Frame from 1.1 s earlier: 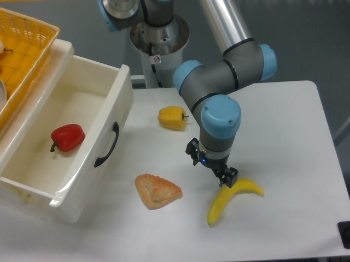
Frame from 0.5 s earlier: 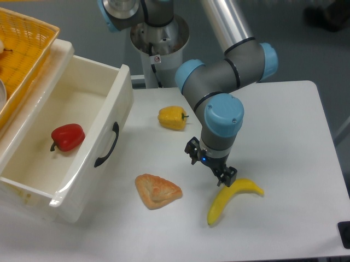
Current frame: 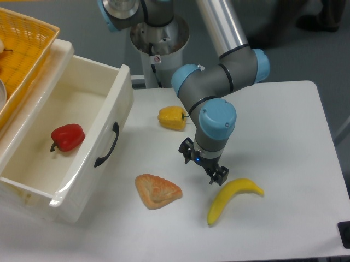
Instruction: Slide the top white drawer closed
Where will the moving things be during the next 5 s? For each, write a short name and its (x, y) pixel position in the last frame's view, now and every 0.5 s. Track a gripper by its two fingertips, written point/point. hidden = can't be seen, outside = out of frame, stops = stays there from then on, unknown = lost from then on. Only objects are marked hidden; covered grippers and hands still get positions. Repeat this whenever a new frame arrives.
top white drawer: (68, 135) (68, 135) (68, 135) (68, 135) (68, 135) (68, 135) (66, 135) (65, 134) (62, 132) (58, 131) (55, 130)
red bell pepper: (68, 138) (68, 138) (68, 138) (68, 138) (68, 138) (68, 138) (66, 137) (64, 136) (59, 134) (54, 133) (50, 131)
gripper: (211, 180)/(189, 161) (186, 176)/(169, 165) (159, 157)/(156, 155) (141, 152)/(141, 152) (130, 151)/(130, 151) (124, 149)/(124, 149) (118, 145)/(118, 145) (114, 143)/(114, 143) (110, 141)/(110, 141) (104, 139)/(104, 139) (100, 136)/(100, 136)

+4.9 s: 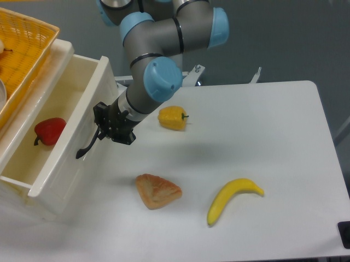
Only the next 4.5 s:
top white drawer: (56, 130) (52, 129) (47, 128) (41, 126) (38, 125) (37, 125) (37, 125) (39, 125) (43, 127) (47, 128)
red bell pepper: (51, 132) (45, 130) (39, 128) (31, 126) hidden hidden hidden hidden hidden (38, 128)
gripper: (101, 137)/(101, 137) (95, 135)/(95, 135) (89, 134)/(89, 134) (80, 131)/(80, 131) (74, 129)/(74, 129) (74, 129)/(73, 129) (101, 137)/(97, 133) (176, 148)/(162, 139) (242, 151)/(213, 136) (289, 158)/(262, 139)

